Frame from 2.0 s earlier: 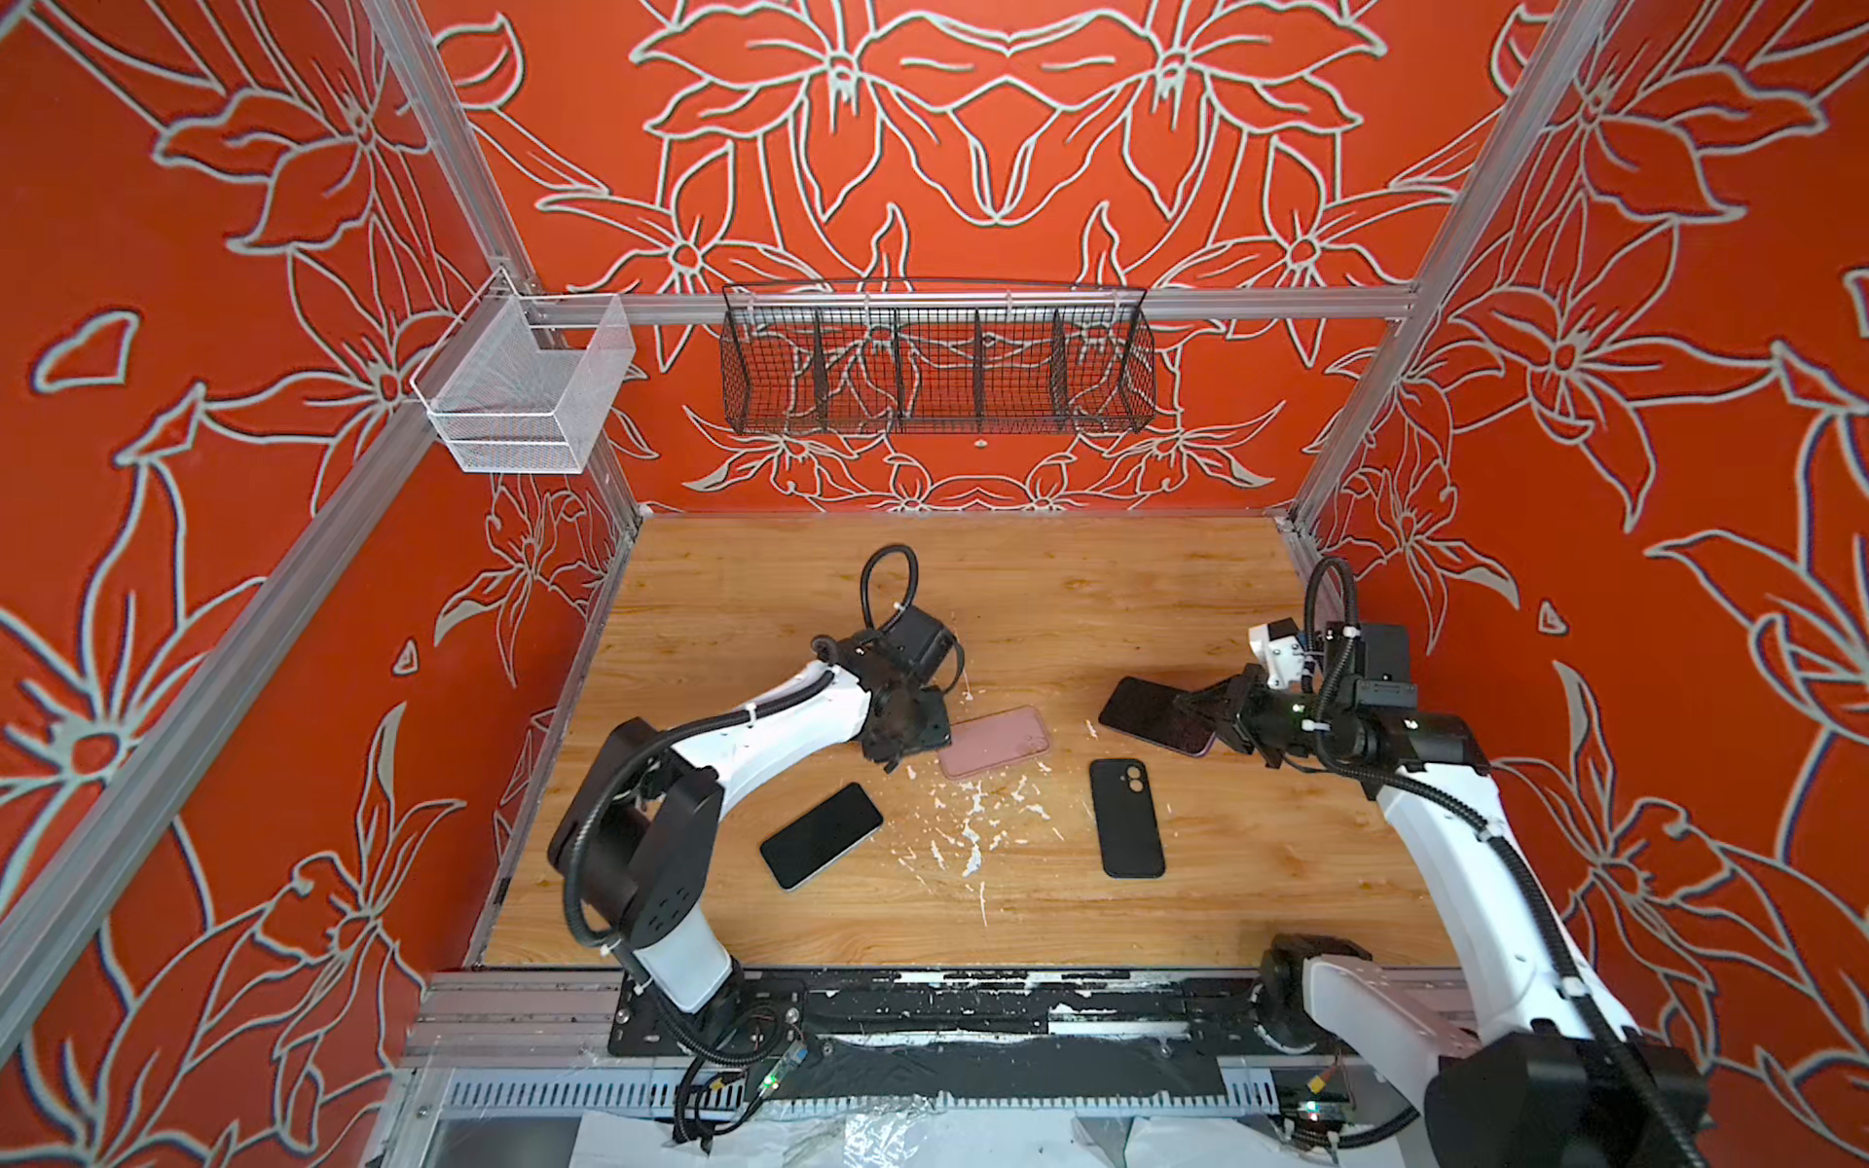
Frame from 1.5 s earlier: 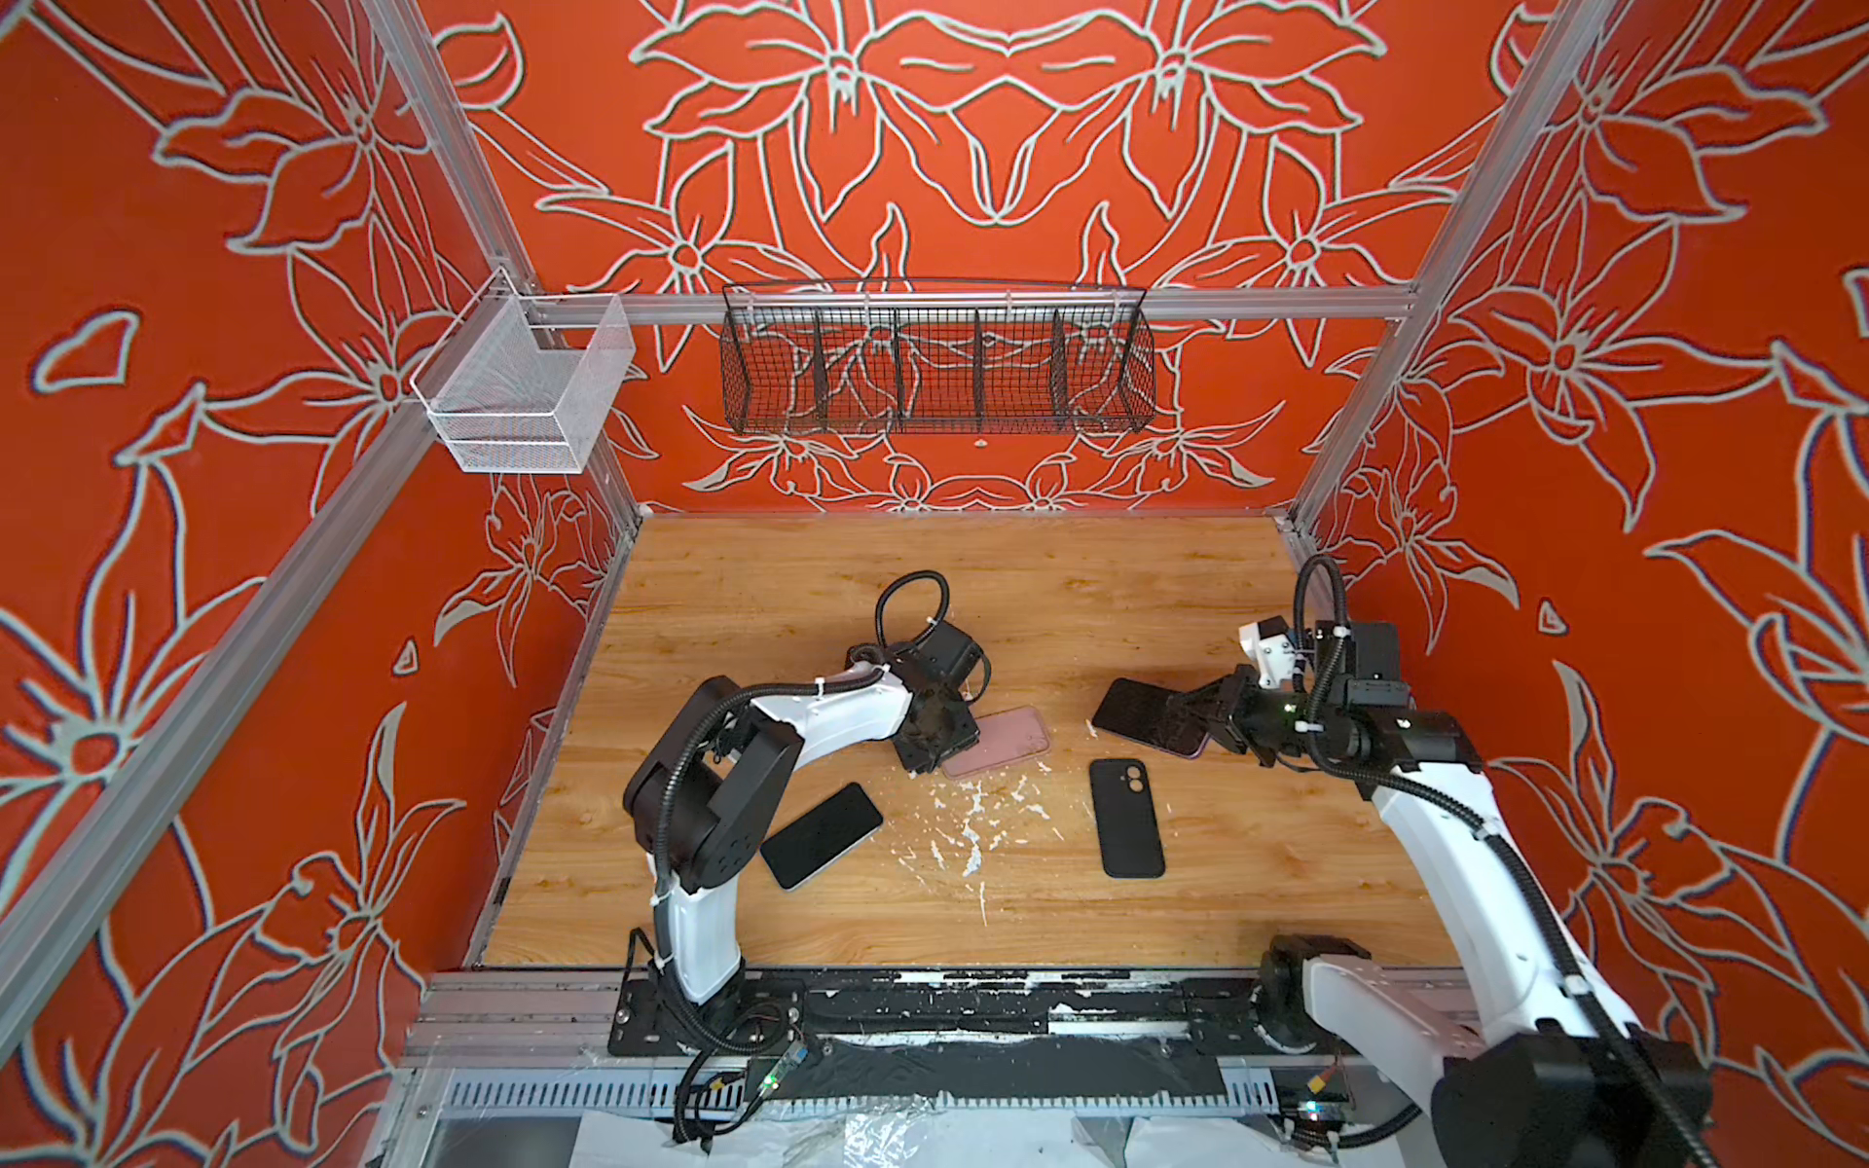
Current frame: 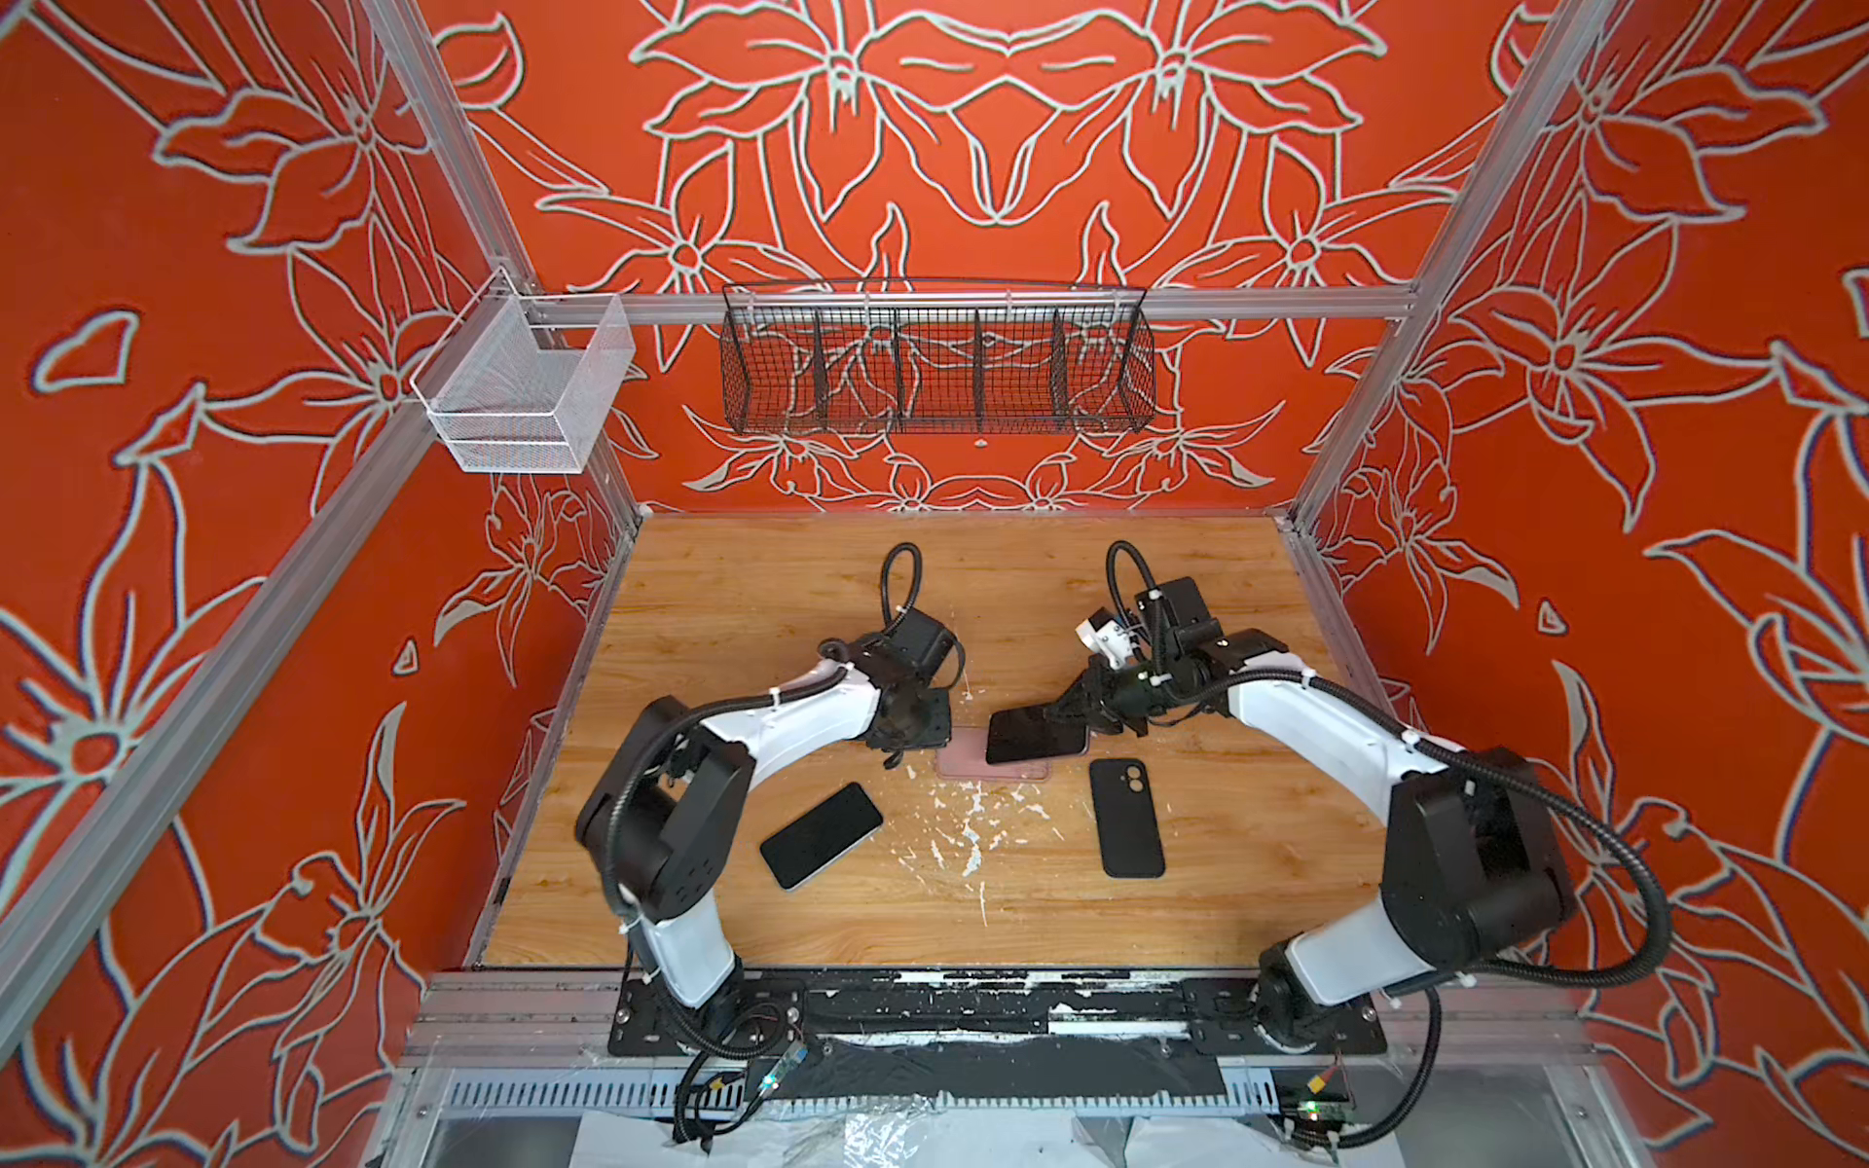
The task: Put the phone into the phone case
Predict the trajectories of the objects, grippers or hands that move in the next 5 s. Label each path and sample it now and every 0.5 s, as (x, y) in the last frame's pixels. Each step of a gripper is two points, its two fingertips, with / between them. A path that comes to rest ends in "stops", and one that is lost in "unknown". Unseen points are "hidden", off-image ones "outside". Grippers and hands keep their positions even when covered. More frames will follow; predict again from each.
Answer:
dark glossy smartphone: (1037, 733) (1003, 741) (987, 739) (984, 738) (986, 740) stops
left gripper: (888, 765)/(937, 748) (921, 753)/(952, 729) (934, 746)/(960, 719) (934, 745)/(964, 720) (934, 746)/(968, 723) stops
right gripper: (1060, 710)/(1072, 736) (1025, 716)/(1040, 738) (1005, 713)/(1023, 735) (1003, 711)/(1021, 733) (1007, 714)/(1025, 736) (1012, 717)/(1030, 739) (1013, 721)/(1038, 740) (1020, 722)/(1048, 736) (1041, 728)/(1058, 743) (1048, 735)/(1058, 754) (1042, 736)/(1053, 758)

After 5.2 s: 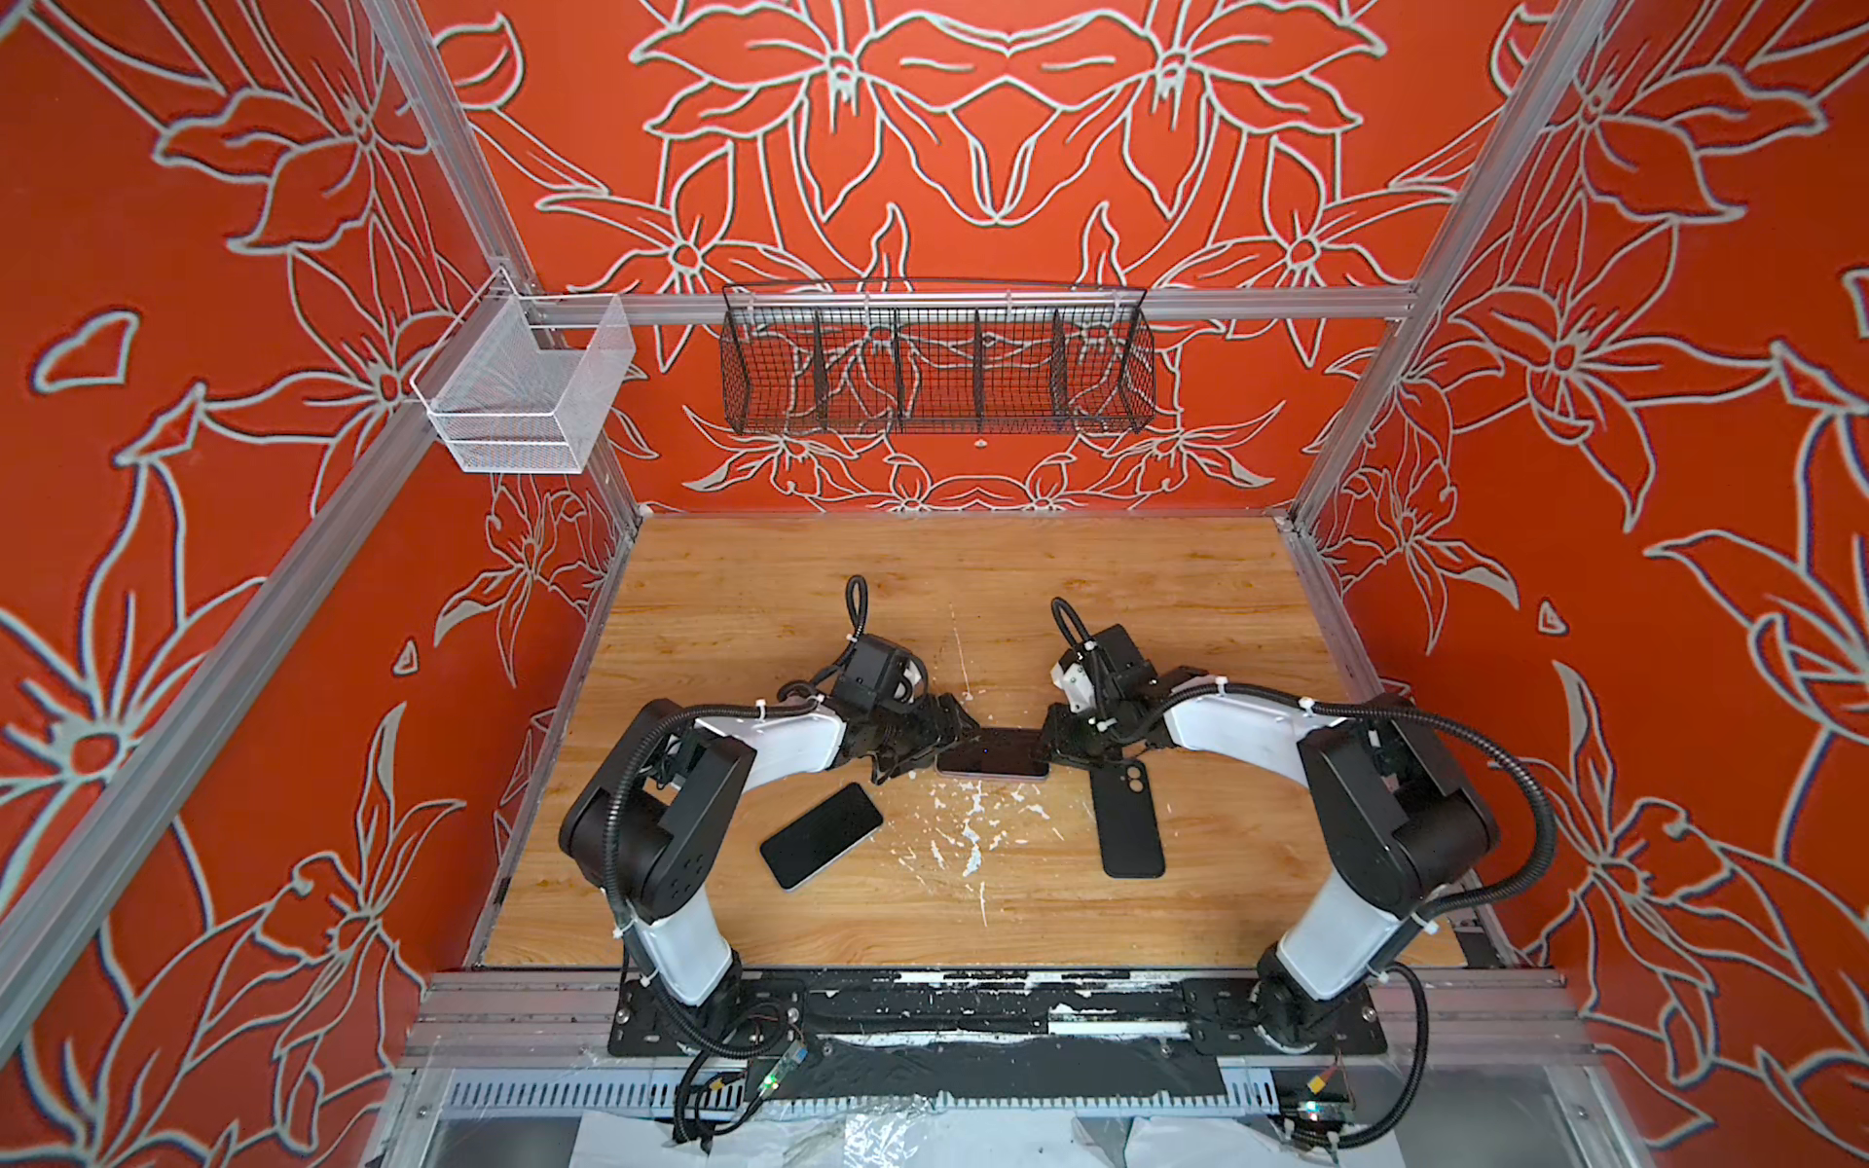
dark glossy smartphone: (993, 750) (993, 750) (993, 750) (988, 746) (986, 739) (984, 731) (982, 732) (982, 725) (988, 697) (992, 669) (991, 656)
pink phone case: (993, 753) (993, 753) (993, 753) (988, 748) (986, 742) (984, 734) (982, 735) (982, 728) (988, 699) (992, 669) (991, 656)
left gripper: (940, 753)/(978, 730) (940, 753)/(978, 730) (940, 750)/(978, 727) (943, 748)/(978, 725) (944, 749)/(976, 724) (946, 750)/(973, 724) (946, 750)/(971, 726) (945, 741)/(965, 718) (944, 712)/(961, 685) (948, 685)/(968, 655) (951, 674)/(970, 648)
right gripper: (1040, 736)/(1051, 759) (1031, 733)/(1048, 759) (1031, 727)/(1048, 759) (1026, 722)/(1044, 757) (1020, 717)/(1038, 749) (1015, 711)/(1032, 741) (1019, 713)/(1033, 741) (1026, 710)/(1036, 737) (1029, 690)/(1043, 716) (1026, 666)/(1050, 687) (1028, 646)/(1053, 668)

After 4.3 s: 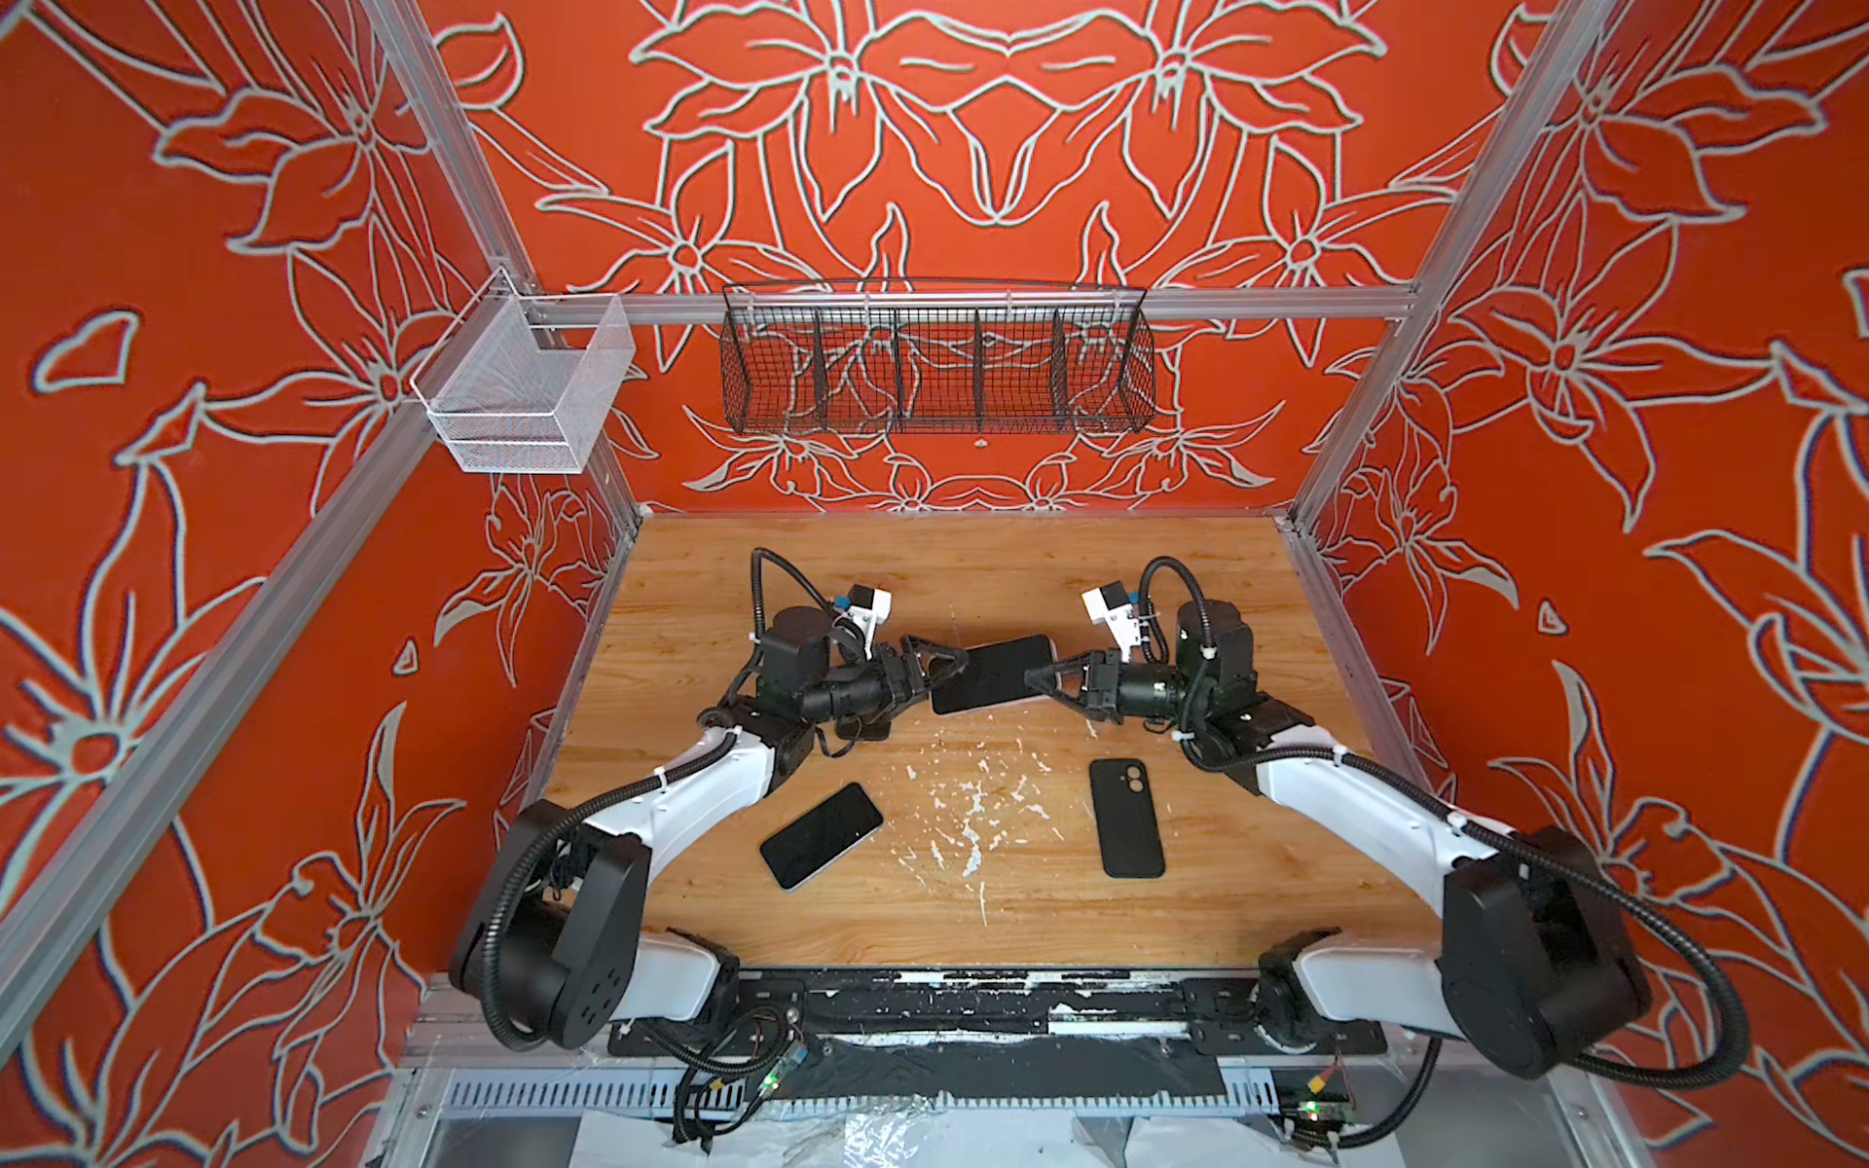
dark glossy smartphone: (993, 675) (992, 661) (990, 648) (991, 642) (993, 642) (1002, 648) (997, 621) (982, 578) (995, 592) (1005, 606) (1005, 612)
pink phone case: (993, 675) (992, 661) (990, 648) (991, 643) (993, 645) (1002, 651) (997, 622) (982, 578) (995, 592) (1005, 606) (1005, 612)
left gripper: (946, 689)/(967, 657) (950, 678)/(969, 651) (953, 667)/(971, 645) (956, 663)/(974, 643) (958, 663)/(975, 645) (967, 669)/(981, 651) (964, 642)/(979, 622) (958, 604)/(968, 584) (971, 615)/(980, 595) (981, 629)/(990, 609) (981, 633)/(992, 615)
right gripper: (1025, 675)/(1048, 695) (1027, 654)/(1052, 675) (1030, 633)/(1056, 656) (1031, 620)/(1058, 646) (1031, 613)/(1060, 642) (1040, 607)/(1069, 639) (1069, 598)/(1084, 625) (1088, 625)/(1094, 652) (1067, 611)/(1068, 640) (1034, 613)/(1036, 639) (1022, 611)/(1032, 637)

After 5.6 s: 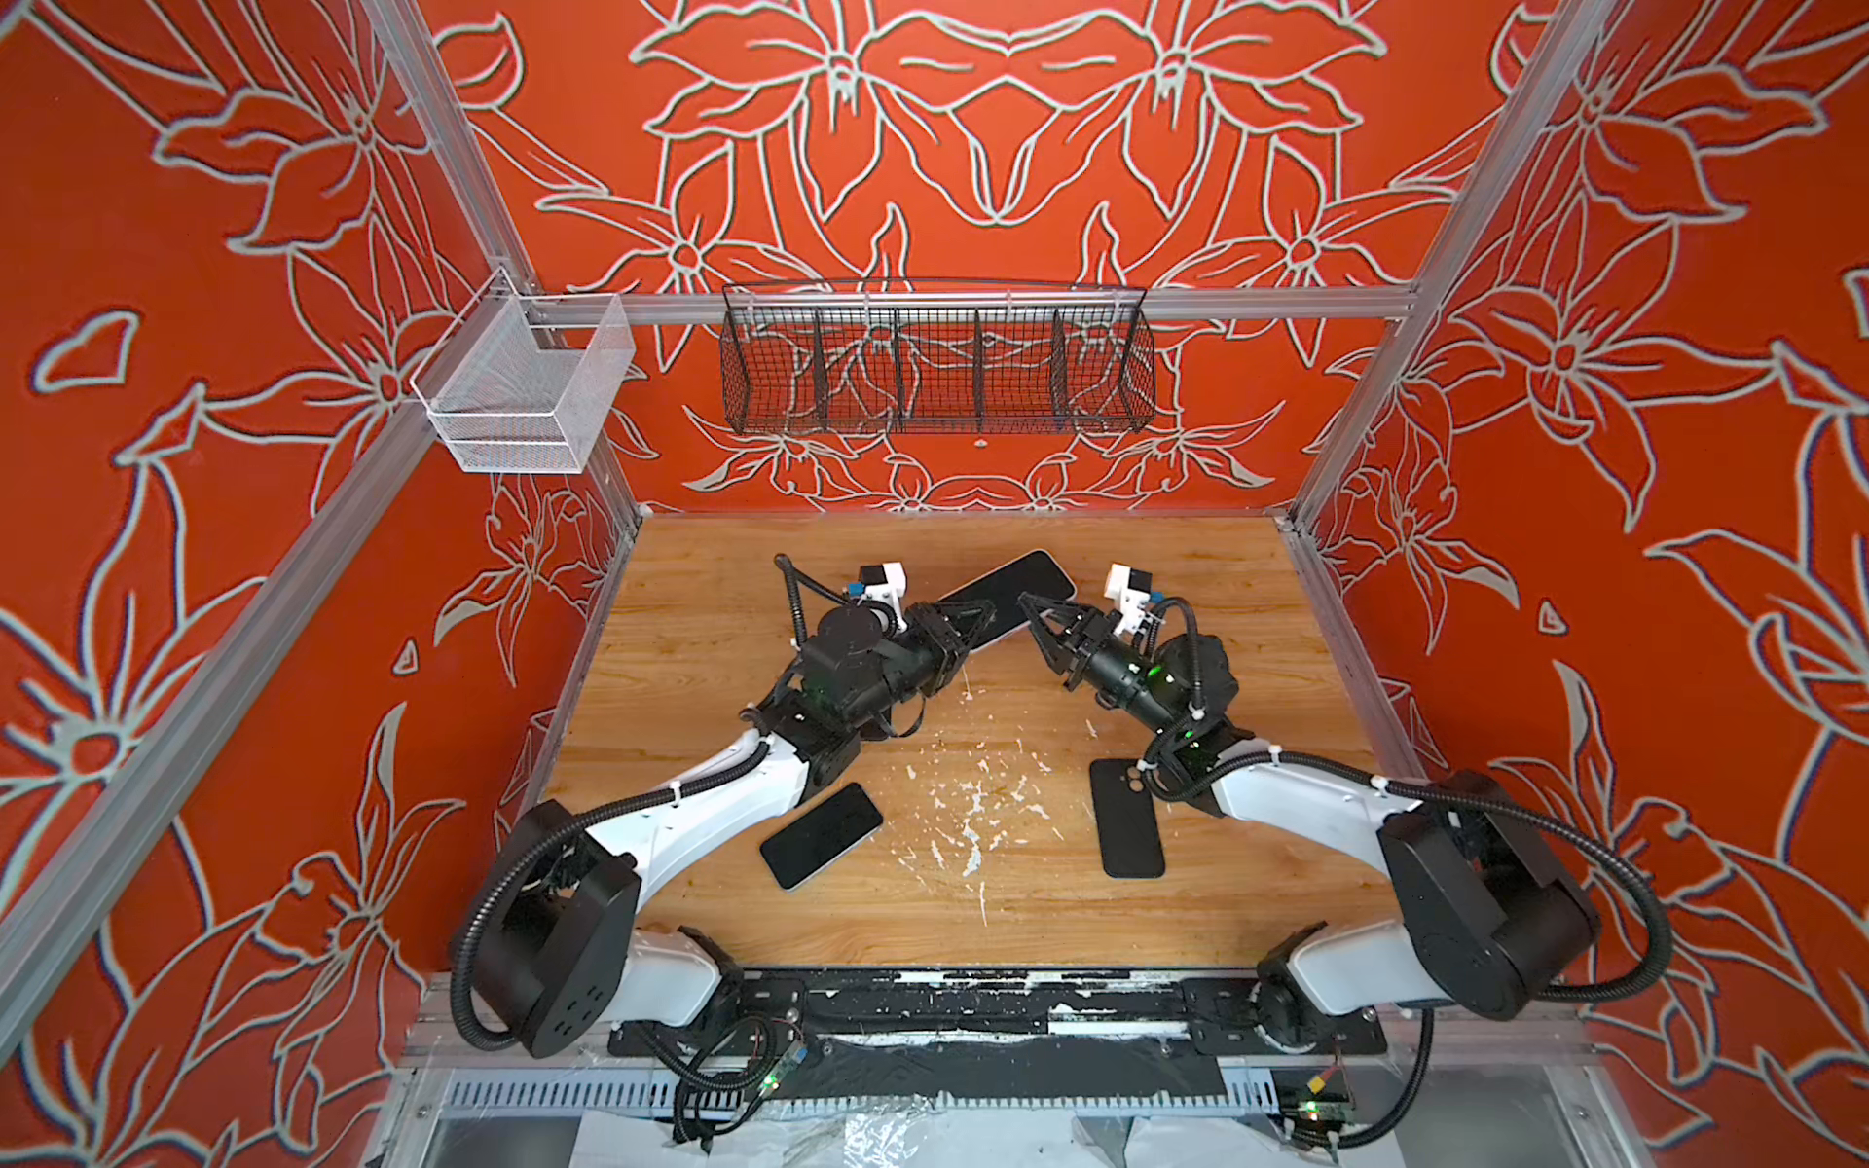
dark glossy smartphone: (1005, 602) (1057, 599) (1016, 631) (958, 666) (946, 681) stops
pink phone case: (1005, 602) (1057, 599) (1016, 631) (958, 666) (946, 681) stops
left gripper: (981, 628)/(990, 607) (882, 654)/(905, 602) (852, 734)/(870, 686) (846, 758)/(863, 707) (842, 764)/(860, 709) (847, 760)/(865, 707) (849, 762)/(867, 707) (844, 765)/(859, 712) (841, 765)/(859, 712) (838, 773)/(856, 715) (829, 781)/(839, 725)
right gripper: (1022, 599)/(1034, 628) (1072, 587)/(1089, 613) (1031, 606)/(1043, 624) (970, 634)/(981, 652) (957, 649)/(969, 669) (954, 651)/(966, 672) (952, 651)/(964, 672) (952, 651)/(964, 672) (960, 651)/(966, 674) (969, 668)/(975, 691) (962, 690)/(968, 716)

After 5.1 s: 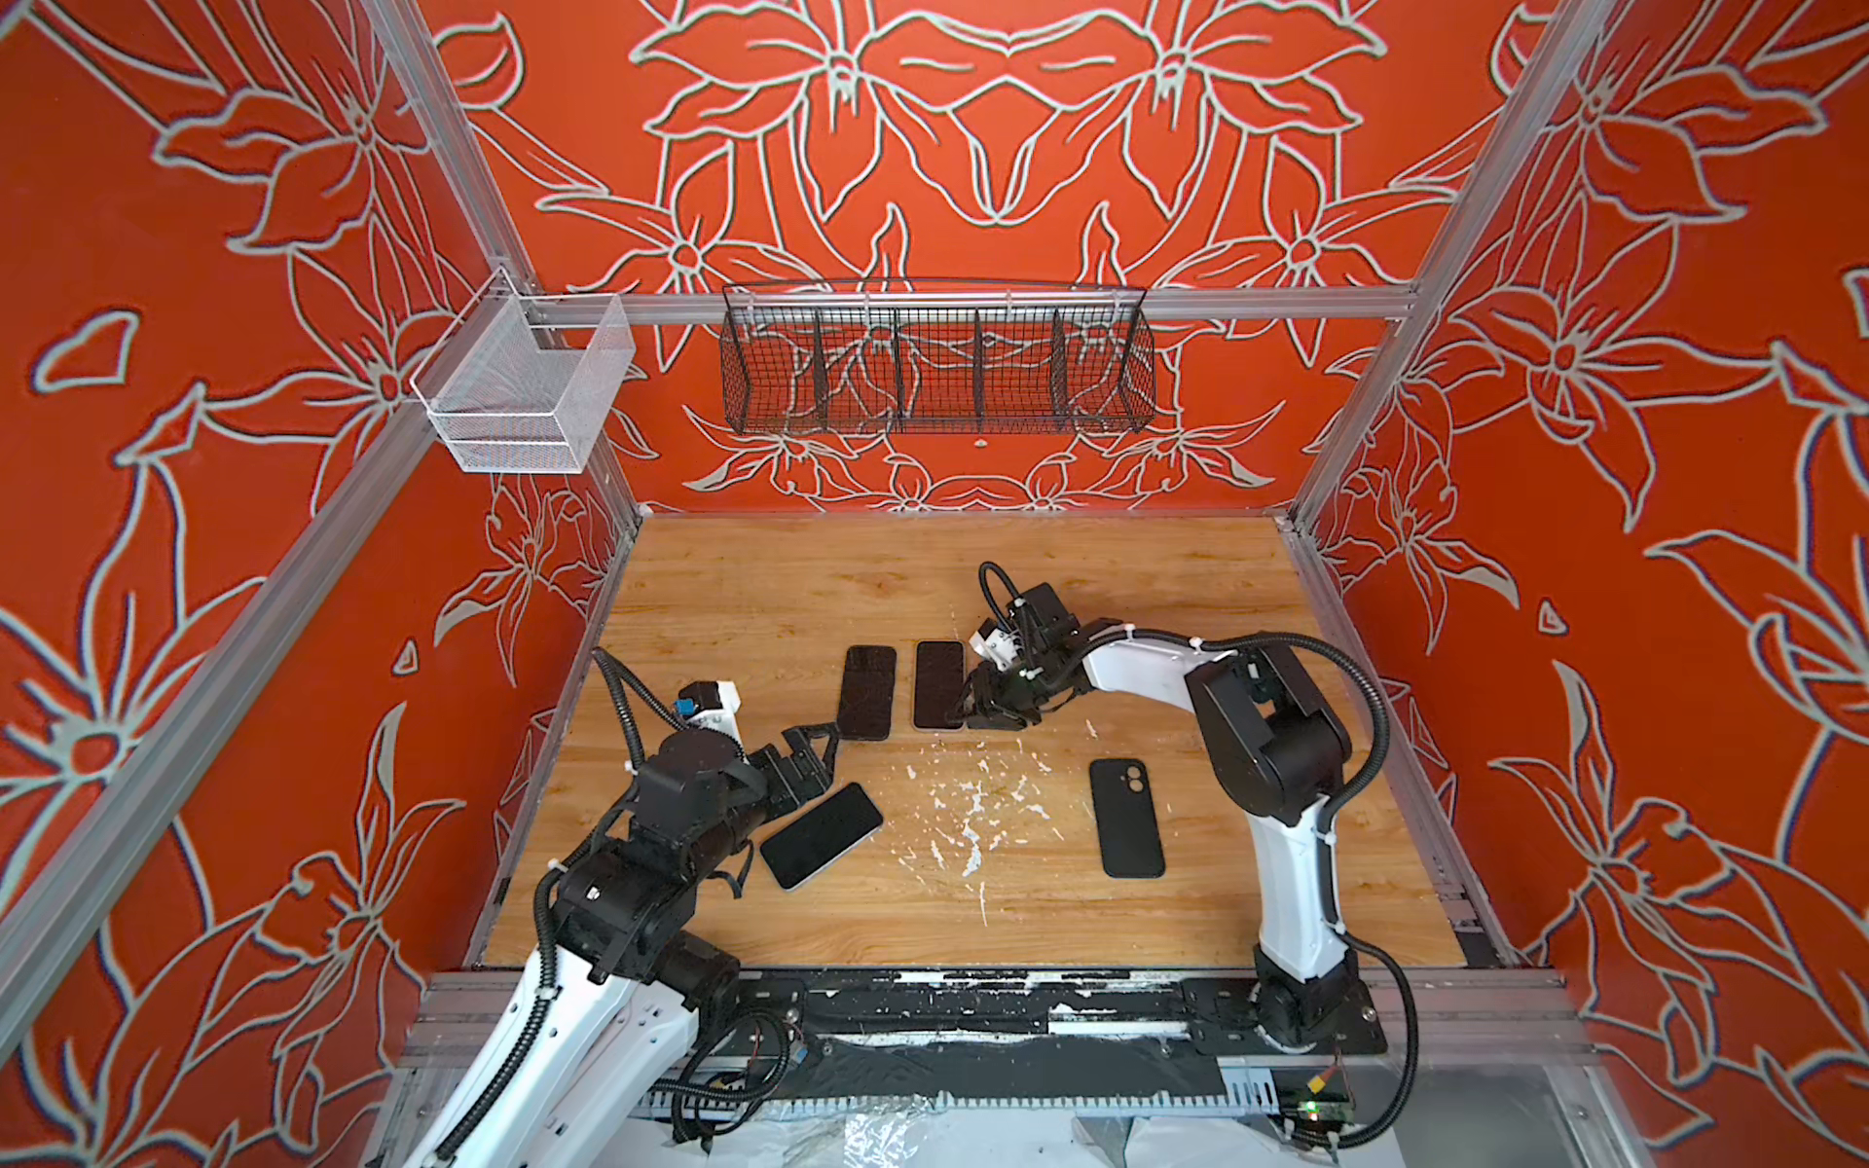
black smartphone with pale edge: (821, 835) (821, 835) (821, 835) (829, 830) (851, 818) (897, 803) (937, 794) (946, 794) (946, 794) (940, 795) (927, 797)
left gripper: (826, 783)/(835, 727) (800, 832)/(818, 794) (775, 861)/(810, 802) (763, 872)/(816, 797) (773, 854)/(842, 775) (821, 826)/(888, 762) (867, 800)/(934, 750) (873, 800)/(934, 750) (879, 809)/(940, 756) stops
right gripper: (961, 695)/(967, 721) (964, 680)/(970, 707) (924, 728)/(944, 750) (900, 757)/(928, 778) (900, 759)/(926, 780) (946, 756)/(955, 791) (987, 748)/(1002, 771) (984, 756)/(1005, 783) (964, 765)/(996, 783) stops

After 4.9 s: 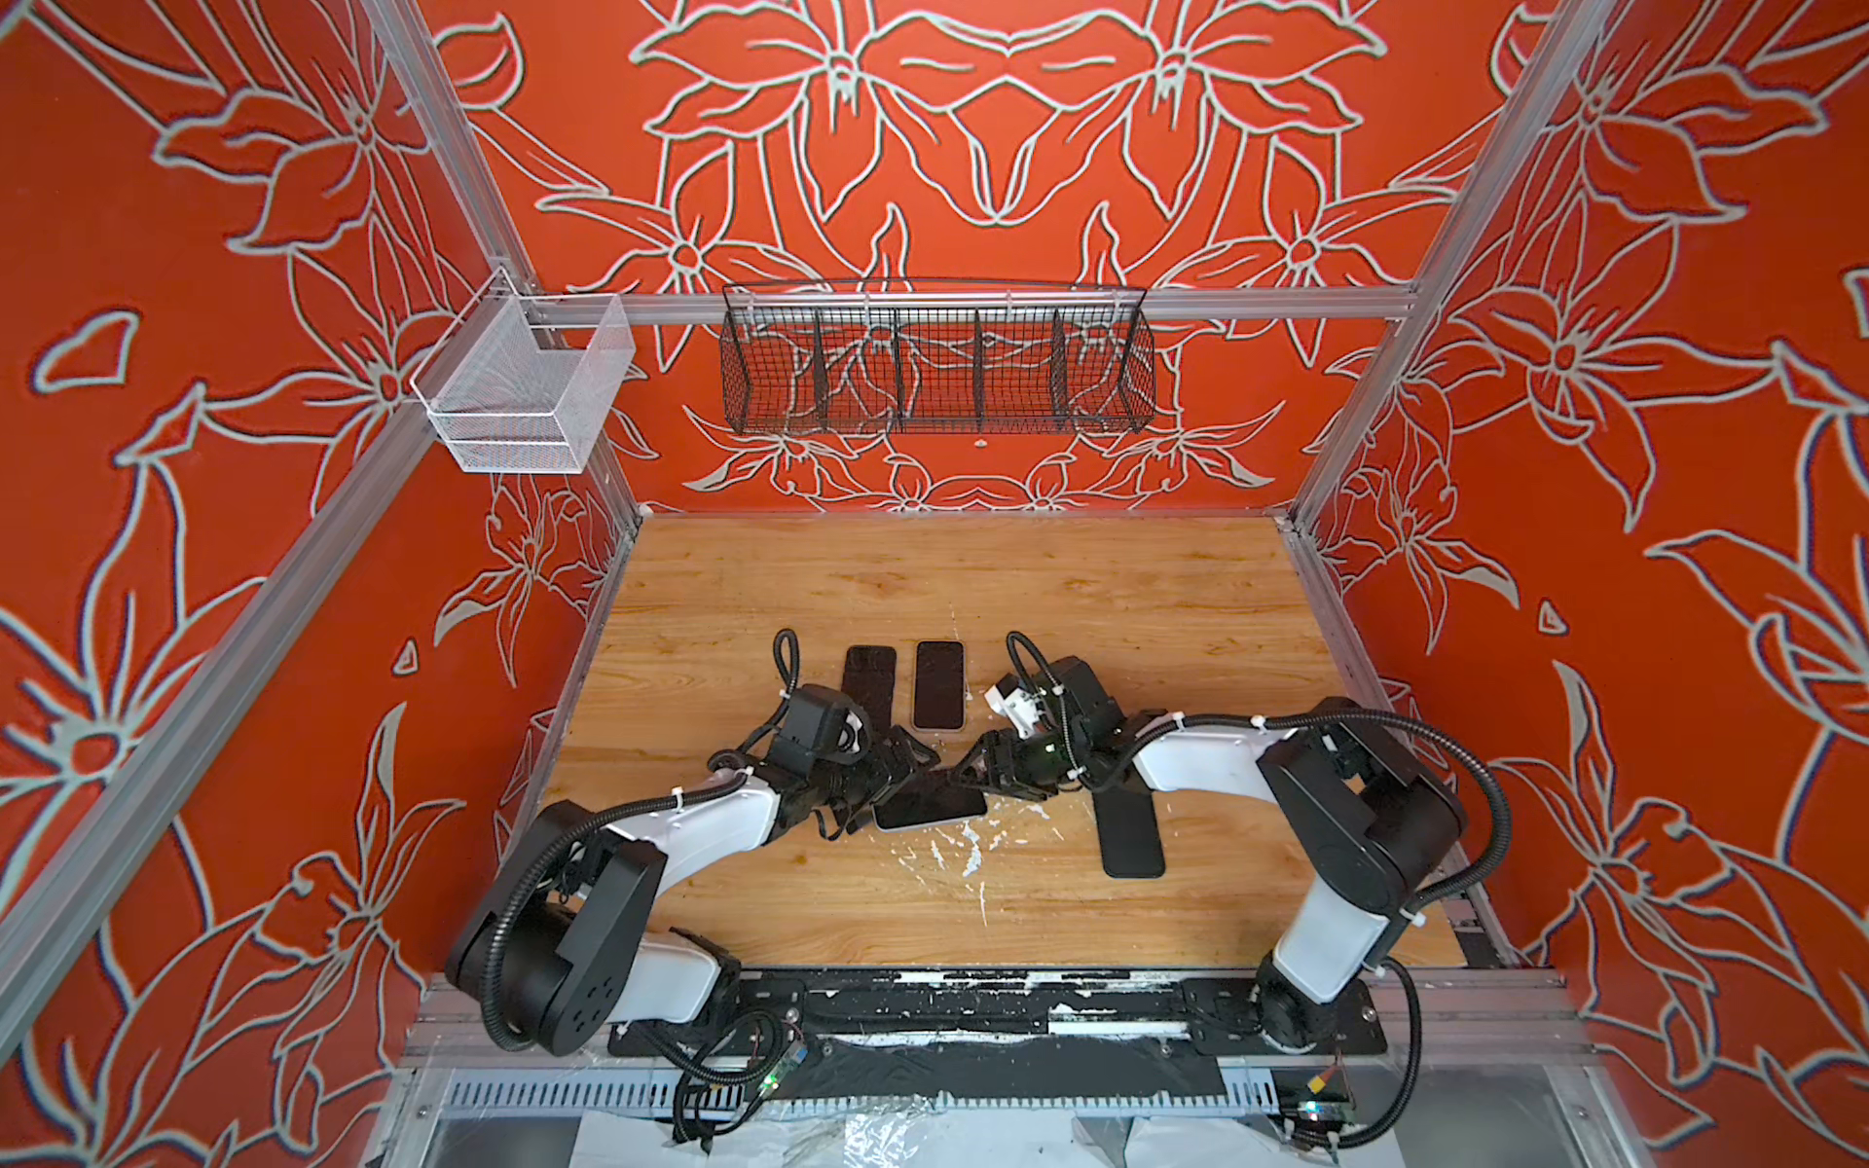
black smartphone with pale edge: (929, 797) (920, 797) (923, 794) (927, 770) (932, 745) (948, 728) (966, 708) (993, 673) (1023, 690) (1047, 670) (1054, 671)
left gripper: (882, 812)/(940, 756) (891, 812)/(934, 762) (897, 809)/(929, 771) (898, 785)/(921, 752) (899, 762)/(913, 733) (911, 744)/(924, 719) (944, 717)/(959, 697) (977, 667)/(990, 649) (1008, 676)/(1023, 661) (1030, 656)/(1044, 641) (1036, 657)/(1048, 642)
right gripper: (952, 768)/(984, 788) (943, 768)/(975, 788) (946, 768)/(978, 788) (974, 737)/(1007, 760) (1002, 705)/(1037, 732) (1023, 692)/(1058, 721) (1060, 690)/(1098, 719) (1080, 675)/(1101, 699) stops

